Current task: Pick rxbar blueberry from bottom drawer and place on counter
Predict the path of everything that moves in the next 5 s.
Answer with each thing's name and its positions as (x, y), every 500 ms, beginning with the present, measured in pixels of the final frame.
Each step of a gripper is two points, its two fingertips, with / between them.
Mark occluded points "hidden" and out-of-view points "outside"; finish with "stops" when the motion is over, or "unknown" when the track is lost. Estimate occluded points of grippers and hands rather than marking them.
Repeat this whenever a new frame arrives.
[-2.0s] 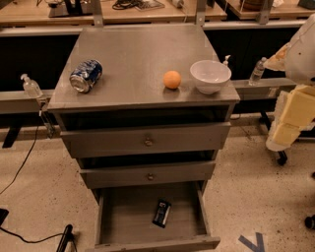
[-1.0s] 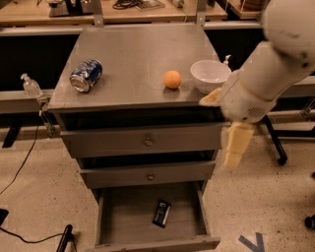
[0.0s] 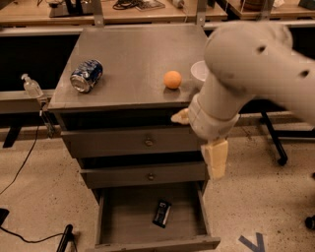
robot gripper: (171, 119)/(216, 178) (176, 128)/(229, 176) (176, 141)/(231, 182) (174, 156)/(227, 191) (172, 172)/(223, 200) (168, 181)/(219, 205) (161, 204)/(212, 218) (156, 216)/(201, 229) (157, 215)/(198, 228) (154, 207)/(192, 218) (150, 200)/(186, 213)

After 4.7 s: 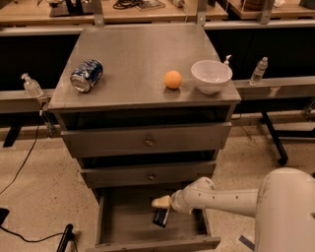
dark blue snack bar: (162, 214) (162, 214) (162, 214) (162, 214) (162, 214) (162, 214) (162, 214) (164, 213) (165, 213) (166, 212) (168, 209)
robot gripper: (152, 203)/(190, 214) (149, 199)/(184, 212) (146, 198)/(180, 212) (144, 200)/(177, 213) (144, 205)/(178, 216) (147, 212)/(179, 219) (151, 216)/(178, 220) (155, 217)/(173, 220) (157, 216)/(171, 220) (157, 214)/(171, 219) (161, 211)/(174, 217)

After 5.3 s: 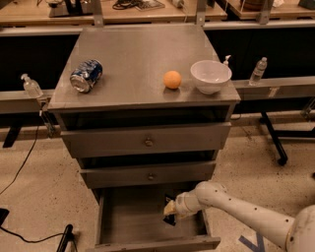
dark blue snack bar: (170, 210) (171, 212) (171, 212) (170, 209) (165, 207) (155, 197) (148, 179) (138, 151) (128, 125) (122, 105) (124, 93)
robot gripper: (164, 213)/(176, 218) (166, 215)/(177, 219) (166, 215)/(177, 219) (166, 213)/(175, 217) (162, 214)/(170, 216) (151, 206)/(159, 207) (143, 190)/(151, 189) (134, 158)/(143, 160) (123, 132)/(137, 136) (116, 109)/(133, 116) (117, 96)/(134, 105)

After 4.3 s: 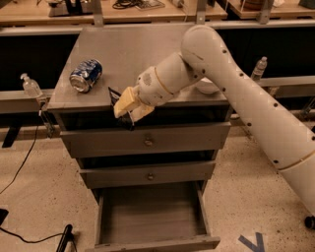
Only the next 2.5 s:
dark blue snack bar: (122, 109) (123, 97) (125, 85) (126, 77) (123, 75) (120, 73)
robot gripper: (116, 114)/(132, 120) (117, 101)/(134, 109) (118, 88)/(135, 98) (118, 78)/(135, 90) (115, 75)/(133, 88) (112, 72)/(130, 86)

